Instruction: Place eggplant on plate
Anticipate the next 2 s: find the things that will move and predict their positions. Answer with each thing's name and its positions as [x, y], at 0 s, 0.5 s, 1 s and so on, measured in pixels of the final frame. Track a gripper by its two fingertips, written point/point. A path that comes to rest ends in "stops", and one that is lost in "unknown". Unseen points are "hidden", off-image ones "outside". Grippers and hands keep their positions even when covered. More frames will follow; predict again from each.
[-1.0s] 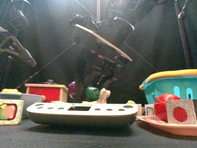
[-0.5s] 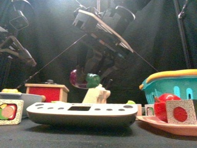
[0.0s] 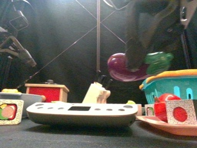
purple toy eggplant: [138, 67] [185, 76] [195, 87] [196, 97] [194, 109]
block with red circle: [182, 112] [182, 112] [180, 112] [178, 112] [174, 112]
red toy fruit: [168, 108] [168, 108] [168, 108] [166, 108] [164, 108]
right gripper: [132, 70]/[146, 69] [195, 81]/[196, 80] outside outside outside

